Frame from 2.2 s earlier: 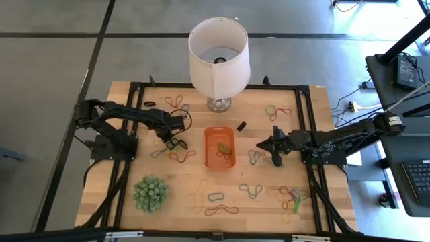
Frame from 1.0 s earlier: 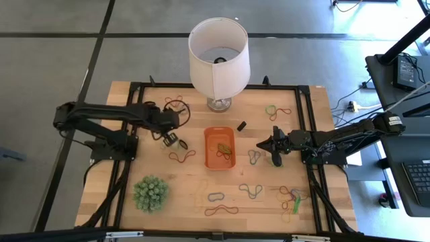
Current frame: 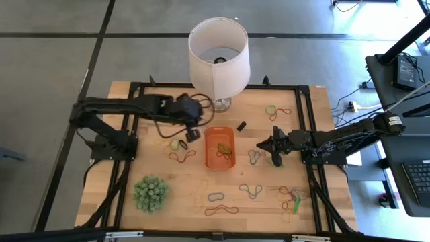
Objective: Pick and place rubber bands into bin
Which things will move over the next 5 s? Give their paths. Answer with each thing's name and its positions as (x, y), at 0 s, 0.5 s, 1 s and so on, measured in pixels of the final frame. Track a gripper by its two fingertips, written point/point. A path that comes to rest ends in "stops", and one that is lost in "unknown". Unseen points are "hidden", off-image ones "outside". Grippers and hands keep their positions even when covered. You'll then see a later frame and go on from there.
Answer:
robot's left gripper: (202, 119)/(202, 119) (218, 139)/(218, 139) (221, 147)/(221, 147) (220, 149)/(220, 149) (219, 150)/(220, 152) (220, 149)/(221, 153) (214, 142)/(215, 145) (197, 146)/(197, 147) (185, 141)/(185, 141) (183, 137)/(183, 137) (183, 137)/(183, 137)
robot's right gripper: (256, 146)/(257, 146) (256, 146)/(257, 146) (256, 146)/(257, 146) (256, 146)/(257, 146) (256, 146)/(257, 146) (256, 146)/(257, 146) (257, 146)/(257, 146) (257, 147)/(257, 146) (256, 136)/(256, 136) (245, 122)/(249, 119) (241, 124)/(247, 120)

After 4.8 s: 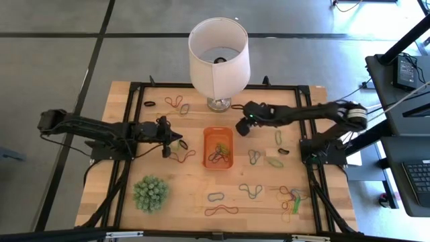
black rubber band: hidden hidden hidden (245, 126) hidden hidden hidden hidden (214, 151) stops
robot's right gripper: (241, 121)/(246, 116) (242, 125)/(247, 122) (247, 125)/(247, 125) (249, 120)/(249, 120) (232, 125)/(232, 125) (219, 141)/(219, 141) (217, 149)/(217, 149) (216, 152)/(217, 150) (216, 152)/(217, 145) (225, 143)/(227, 137) (251, 143)/(253, 139)

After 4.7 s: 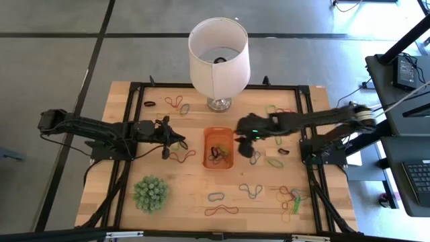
robot's left gripper: (186, 138)/(186, 139) (186, 138)/(186, 138) (193, 142)/(193, 142) (206, 167)/(206, 169) (207, 184)/(206, 190) (198, 184)/(198, 189) (198, 187)/(200, 191) (197, 189)/(197, 189) (197, 189)/(197, 189) (199, 185)/(199, 185) (204, 157)/(204, 157)
robot's right gripper: (235, 141)/(237, 135) (253, 150)/(254, 146) (257, 152)/(257, 149) stops

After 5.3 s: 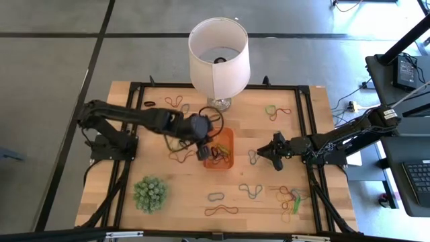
robot's left gripper: (212, 140)/(212, 140) (219, 141)/(219, 141) (218, 148)/(218, 148) (216, 143)/(217, 146) (215, 126)/(215, 127) (204, 132)/(204, 132) (187, 146)/(187, 146) (184, 146)/(184, 147) (189, 148)/(189, 148) stops
robot's right gripper: (257, 154)/(257, 151) (257, 154)/(257, 151) (257, 154)/(257, 150) (257, 154)/(257, 150) (257, 154)/(257, 150) (257, 152)/(257, 148) (251, 155)/(251, 155) (248, 183)/(248, 183) (247, 186)/(247, 182) (242, 186)/(242, 183) (246, 187)/(246, 183)

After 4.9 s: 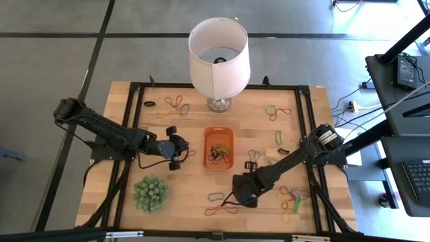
teal rubber band: hidden hidden hidden (230, 142) (225, 141) (220, 148) (219, 152) stops
robot's left gripper: (189, 148)/(189, 149) (189, 148)/(189, 148) (189, 148)/(189, 148) (189, 149)/(189, 149) (190, 149)/(190, 149) (190, 149)/(190, 149) (190, 149)/(190, 149) (190, 149)/(190, 149) (190, 150)/(190, 150) (184, 156)/(184, 157) (182, 157)/(182, 163)
robot's right gripper: (245, 186)/(245, 183) (246, 186)/(246, 186) (247, 177)/(247, 177) (233, 147)/(233, 147) (222, 131)/(222, 131) (223, 144)/(223, 144) (220, 151)/(220, 149) (221, 150)/(222, 147) (245, 150)/(245, 150) (256, 155)/(256, 155) (254, 156)/(254, 155)

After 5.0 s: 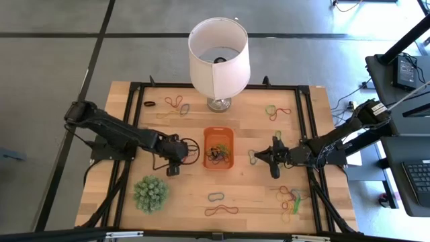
red rubber band: (182, 157) (182, 157) (182, 157) hidden hidden hidden hidden hidden (217, 146) stops
robot's left gripper: (182, 157)/(182, 163) (181, 158)/(181, 164) (182, 162)/(182, 162) (190, 149)/(190, 149) (215, 142)/(215, 142) (216, 148)/(216, 148) (217, 149)/(217, 153) (218, 143)/(218, 146) (201, 141)/(201, 141) (181, 142)/(181, 142) (179, 143)/(179, 143)
robot's right gripper: (254, 156)/(254, 155) (254, 156)/(254, 155) (254, 156)/(254, 155) (254, 156)/(254, 155) (254, 156)/(254, 155) (254, 156)/(254, 155) (254, 156)/(254, 155) (254, 156)/(254, 155) (254, 156)/(255, 155) (254, 153)/(254, 152) (248, 126)/(248, 125)

